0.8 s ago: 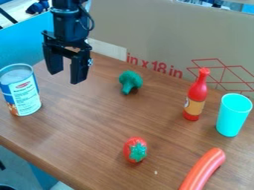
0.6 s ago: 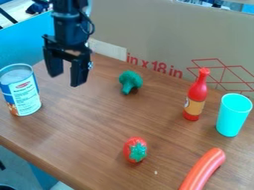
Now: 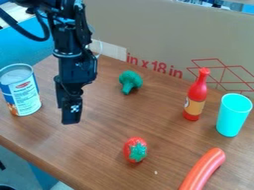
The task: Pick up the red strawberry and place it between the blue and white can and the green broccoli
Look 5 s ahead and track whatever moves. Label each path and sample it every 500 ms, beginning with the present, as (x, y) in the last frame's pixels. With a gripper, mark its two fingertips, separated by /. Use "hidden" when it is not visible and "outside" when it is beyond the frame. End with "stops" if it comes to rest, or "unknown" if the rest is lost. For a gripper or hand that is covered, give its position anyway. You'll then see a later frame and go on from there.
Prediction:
red strawberry: (135, 150) (135, 150) (135, 150) (136, 150) (138, 150) (140, 150) (142, 150) (139, 127) (126, 103) (97, 78) (69, 67)
black robot gripper: (66, 107)/(71, 123) (75, 116)/(68, 133) (104, 127)/(96, 146) (128, 136)/(119, 157) (131, 138)/(124, 160) (135, 141)/(129, 162) (138, 143)/(134, 165) (135, 124)/(133, 144) (120, 102)/(125, 119) (89, 80)/(106, 90) (61, 70)/(79, 77)

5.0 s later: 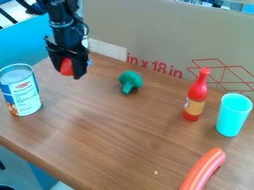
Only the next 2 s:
red strawberry: (69, 67) (77, 78) (83, 83) (85, 83) (86, 83)
black robot gripper: (61, 70)/(79, 77) (69, 82)/(85, 87) (74, 88)/(91, 92) (72, 86)/(91, 90) (72, 69)/(92, 73)

